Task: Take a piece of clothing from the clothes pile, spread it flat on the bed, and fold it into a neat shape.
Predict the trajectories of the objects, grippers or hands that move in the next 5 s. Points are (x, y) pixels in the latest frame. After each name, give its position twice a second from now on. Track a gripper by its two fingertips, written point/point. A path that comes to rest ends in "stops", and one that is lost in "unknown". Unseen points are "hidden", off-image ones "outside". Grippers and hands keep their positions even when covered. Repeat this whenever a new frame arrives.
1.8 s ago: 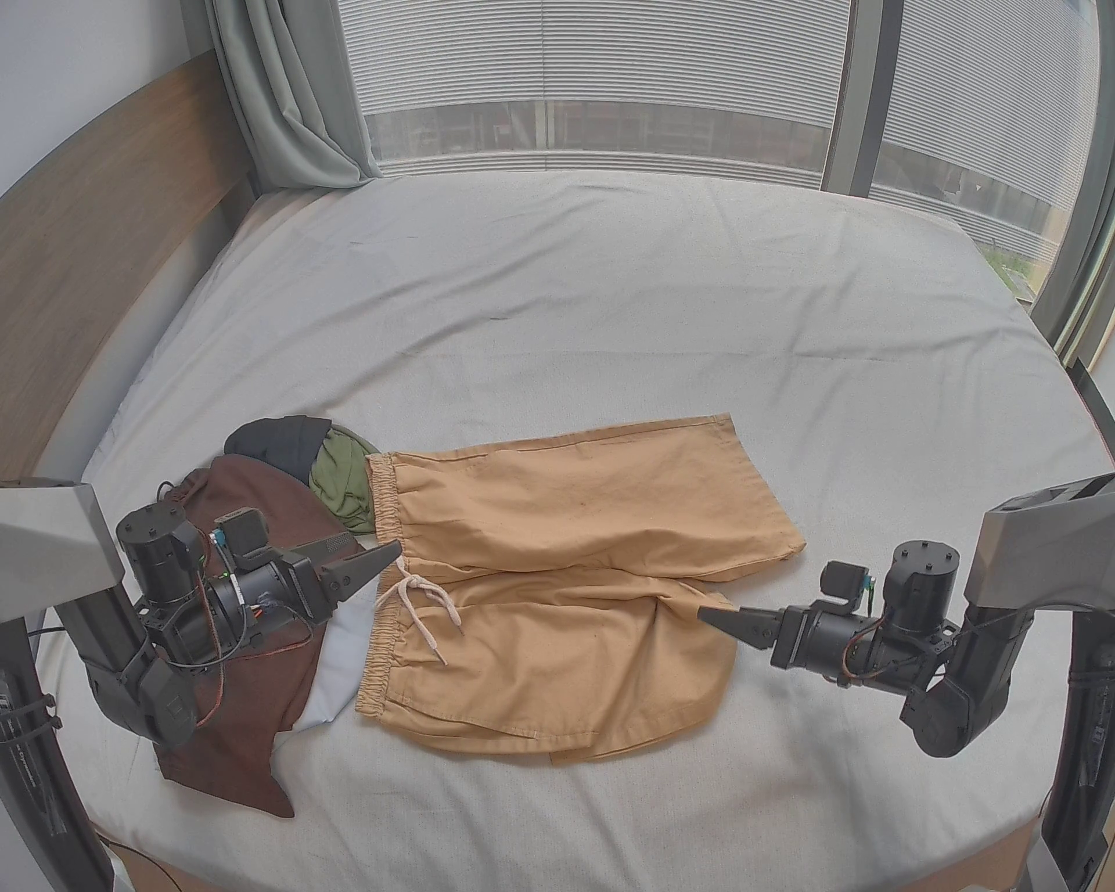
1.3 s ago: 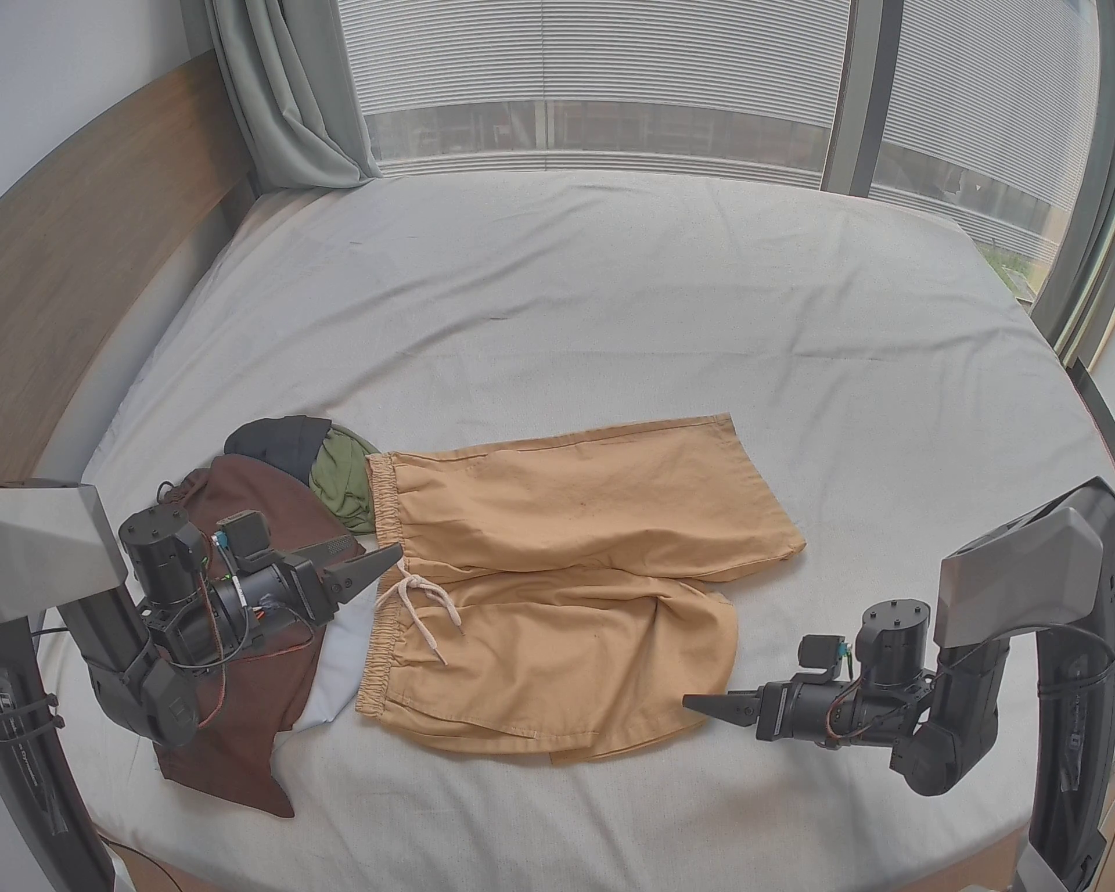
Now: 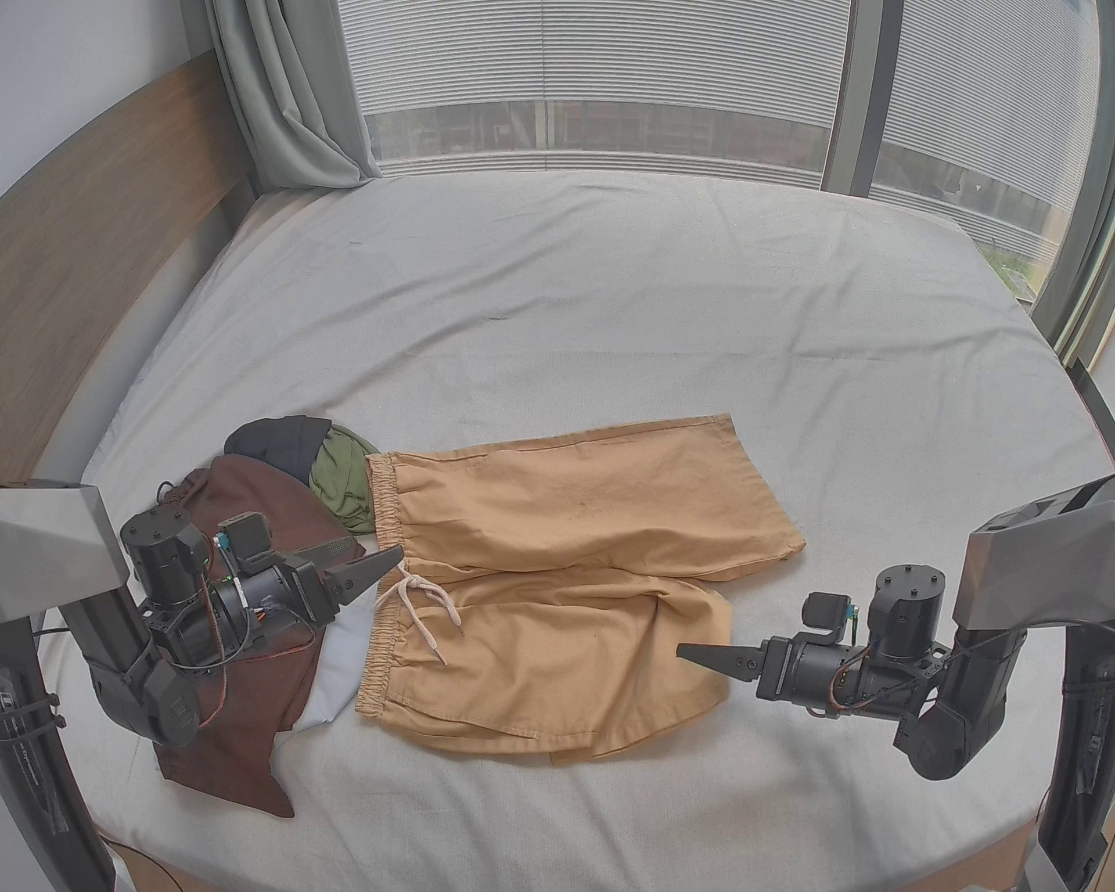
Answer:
robot's right gripper: (681, 646)/(718, 651) (681, 664)/(721, 664) (676, 712)/(718, 708) (666, 683)/(705, 691) (676, 636)/(712, 646) (662, 634)/(698, 642) (580, 615)/(618, 623) (584, 633)/(626, 643) (605, 645)/(634, 653) (659, 639)/(661, 640) (756, 596)/(759, 597)

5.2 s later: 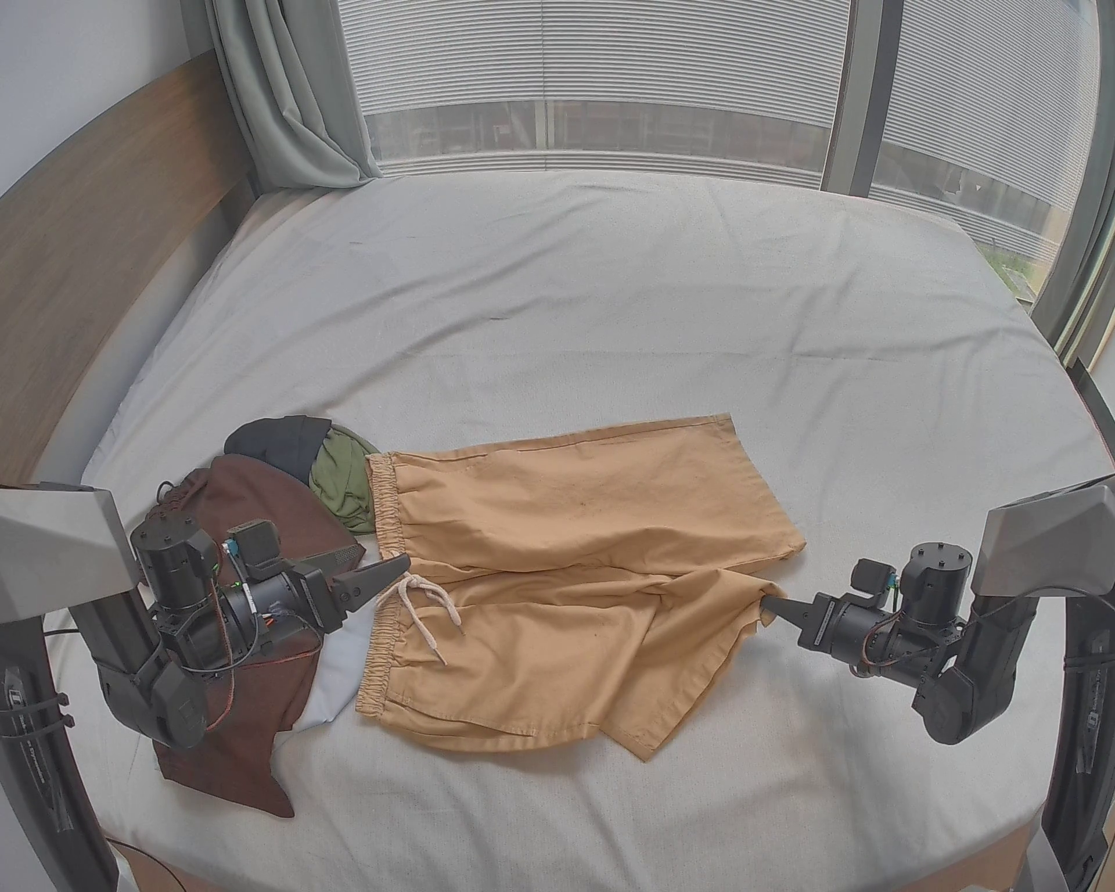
robot's right gripper: (765, 597)/(767, 598) (777, 588)/(779, 588) (770, 567)/(772, 568) (752, 577)/(794, 573) (745, 639)/(787, 624) (722, 664)/(762, 656) (700, 655)/(737, 662) (683, 652)/(721, 659) (717, 660)/(719, 660) (765, 662)/(766, 663) (781, 660)/(783, 661)

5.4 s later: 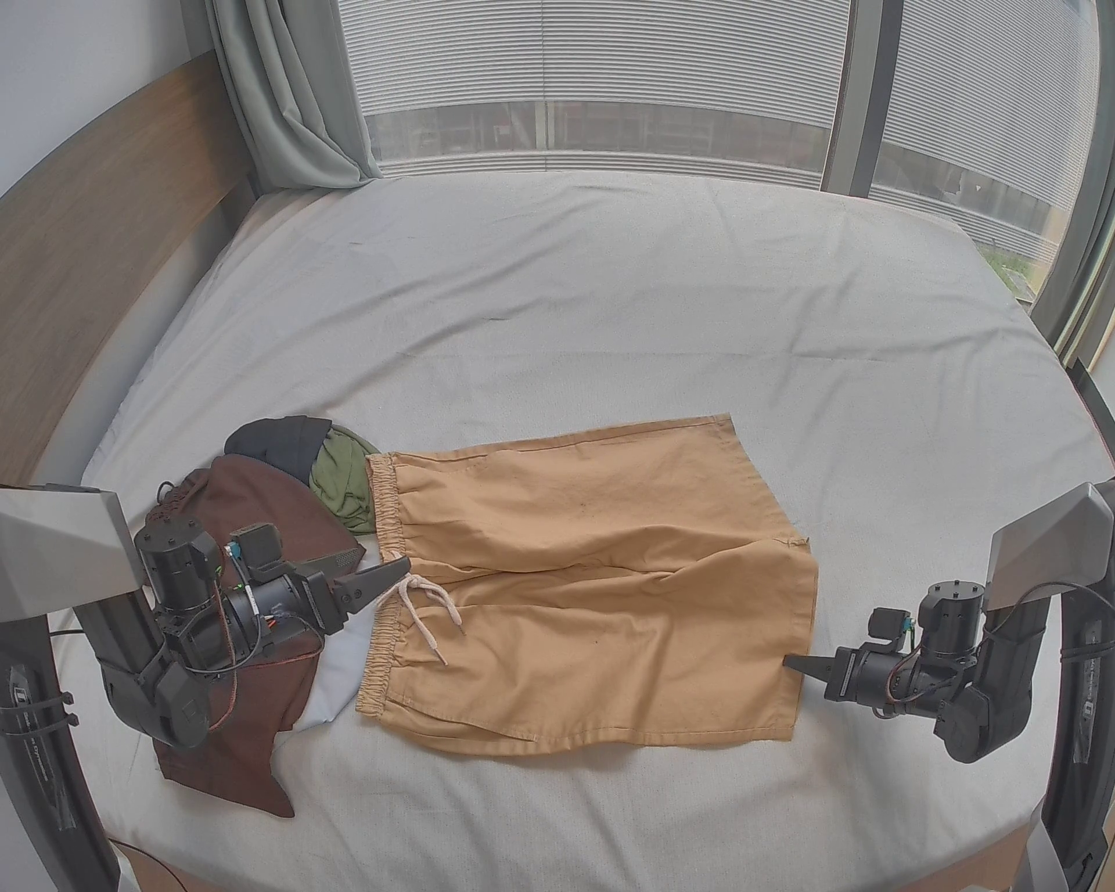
robot's left gripper: (359, 555)/(407, 565) (360, 555)/(408, 566) (360, 558)/(408, 569) (360, 558)/(409, 569) (357, 561)/(405, 571) (356, 618)/(394, 640) (350, 643)/(387, 668) (351, 644)/(388, 669) (351, 649)/(388, 672) (346, 676)/(382, 692) (358, 703)/(394, 716)
robot's right gripper: (787, 657)/(789, 657) (791, 655)/(793, 655) (768, 684)/(807, 676) (756, 728)/(793, 717) (773, 725)/(775, 724) (773, 725)/(775, 724) (765, 723)/(782, 718) (764, 722)/(786, 716) (773, 718)/(775, 717) stops

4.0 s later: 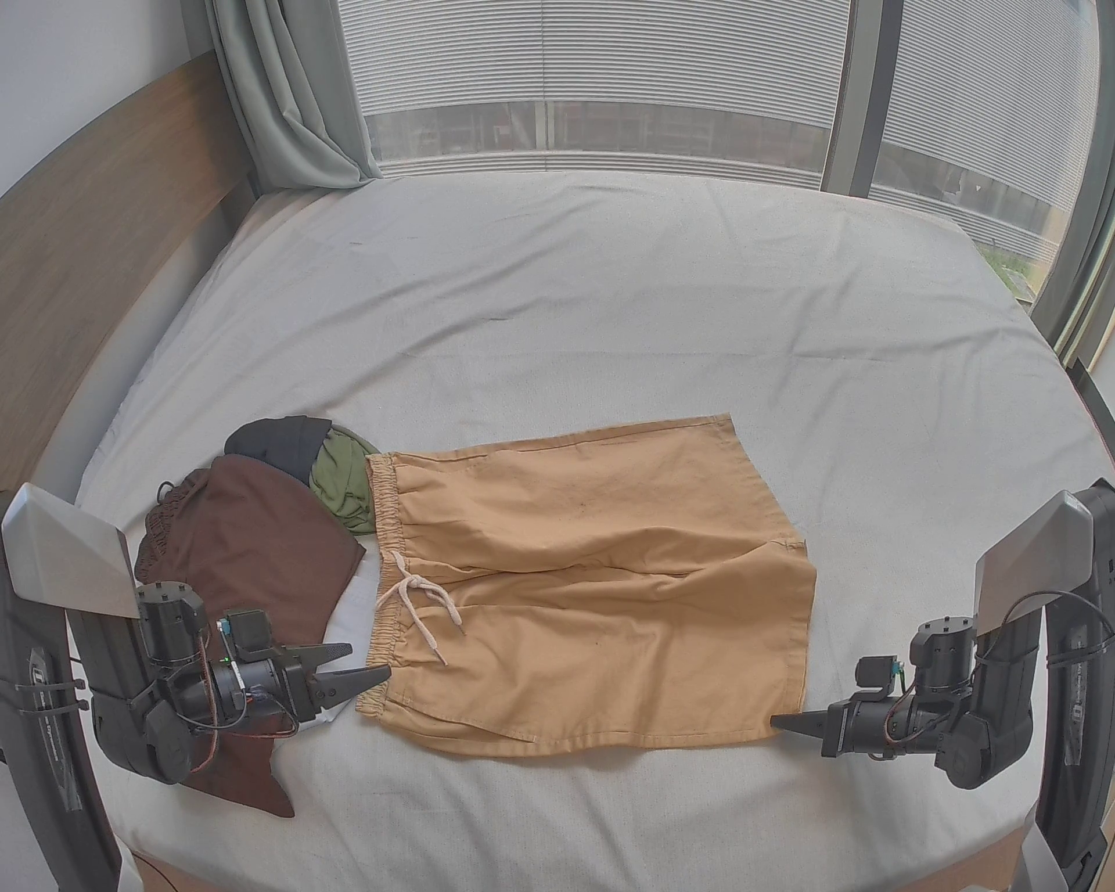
tan drawstring shorts: (589, 591) (589, 591) (589, 591) (589, 592) (592, 598) (593, 605) (592, 612) (591, 616) stops
robot's left gripper: (351, 649)/(388, 672) (346, 676)/(382, 692) (358, 703)/(394, 716) (372, 705)/(402, 712) (389, 714)/(392, 715) (391, 723)/(394, 724) (379, 730)/(382, 730) (377, 737)/(380, 738) (367, 753)/(370, 754) (367, 768)/(370, 769) (372, 739)/(374, 740)
robot's right gripper: (773, 718)/(775, 717) (773, 719)/(775, 718) (773, 719)/(775, 718) (773, 719)/(775, 718) (782, 730)/(784, 729) (797, 752)/(799, 751) (802, 762)/(804, 760) (801, 762)/(804, 761) (802, 768)/(804, 766) (803, 775)/(805, 774) (804, 743)/(806, 742)

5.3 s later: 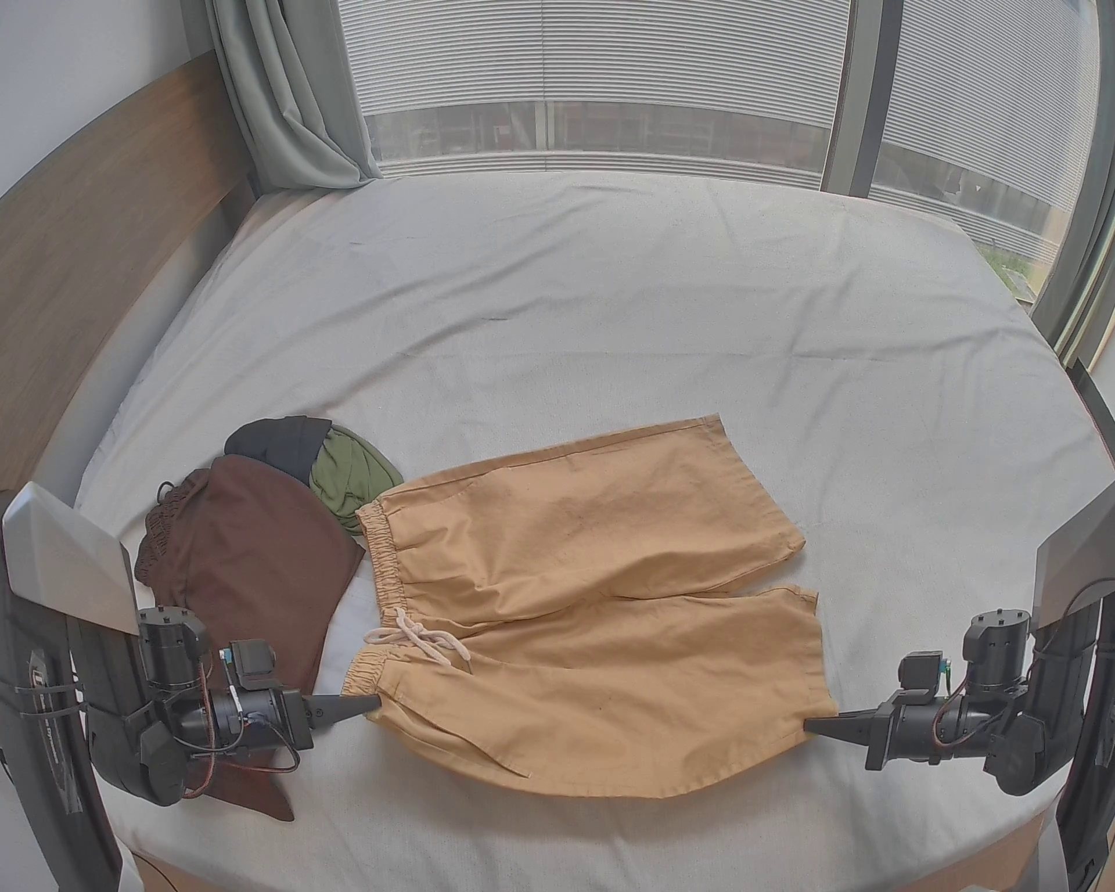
tan drawstring shorts: (589, 617) (591, 607) (592, 599) (592, 597) (591, 588) (590, 575) (589, 564) (587, 556) (593, 546) (598, 538) (602, 530)
robot's left gripper: (374, 703)/(377, 703) (375, 680)/(377, 681) (372, 656)/(374, 656) (371, 651)/(373, 651) (369, 645)/(372, 645) (365, 629)/(368, 629) (364, 621)/(366, 621) (362, 613)/(365, 612) (361, 592)/(363, 591) (351, 552)/(353, 550) (361, 541)/(363, 538)
robot's right gripper: (807, 722)/(808, 721) (813, 694)/(815, 693) (819, 695)/(821, 693) (819, 690)/(820, 689) (828, 671)/(829, 670) (837, 639)/(838, 637) (838, 616)/(839, 615) (828, 570)/(829, 570) (820, 508)/(821, 508) (802, 471)/(803, 472) (792, 437)/(793, 438)

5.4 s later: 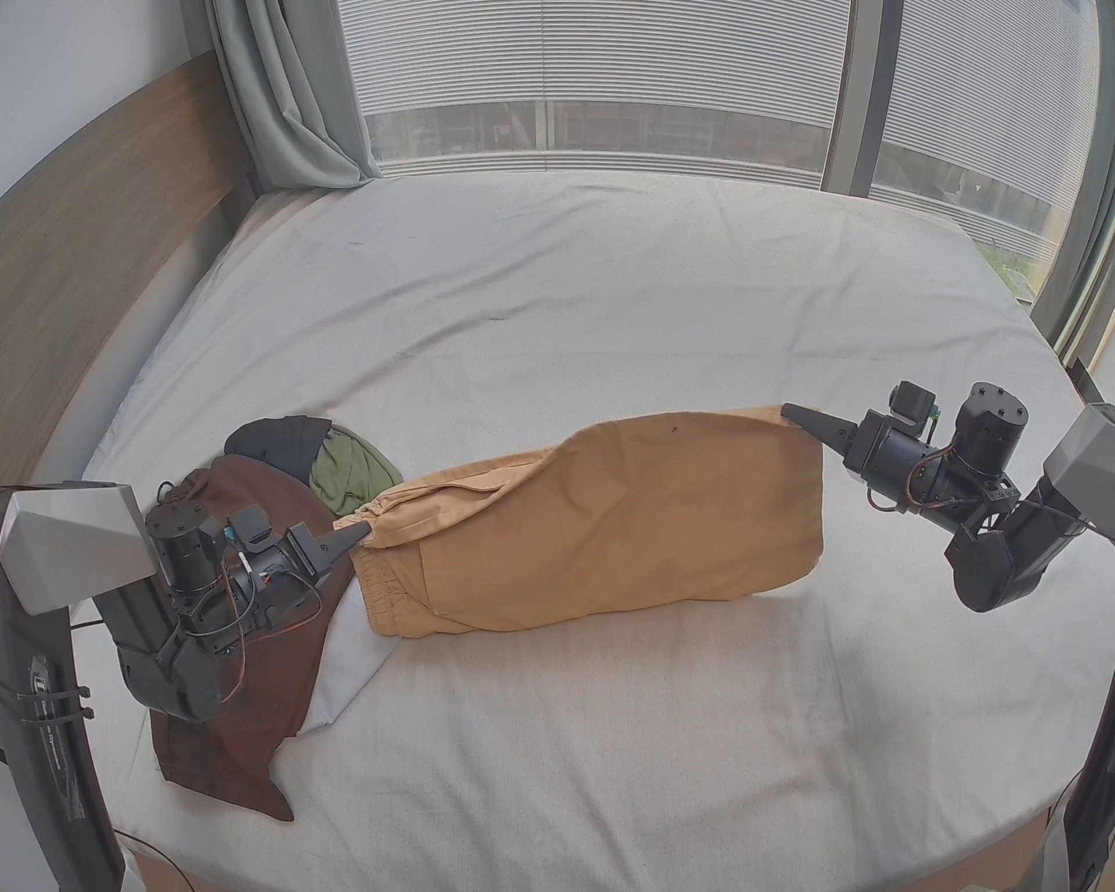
robot's left gripper: (365, 532)/(368, 529) (376, 526)/(379, 524) (371, 513)/(373, 510) (365, 512)/(372, 504) (337, 507)/(366, 466) (333, 491)/(359, 450) (326, 491)/(365, 476) (315, 501)/(363, 506) stops
robot's right gripper: (786, 407)/(787, 408) (775, 397)/(776, 399) (762, 399)/(763, 401) (750, 400)/(752, 402) (743, 400)/(765, 423) (745, 436)/(769, 460) (748, 468)/(775, 492) (738, 527)/(771, 550) (733, 554)/(767, 576) (726, 572)/(761, 593) (713, 567)/(749, 590)

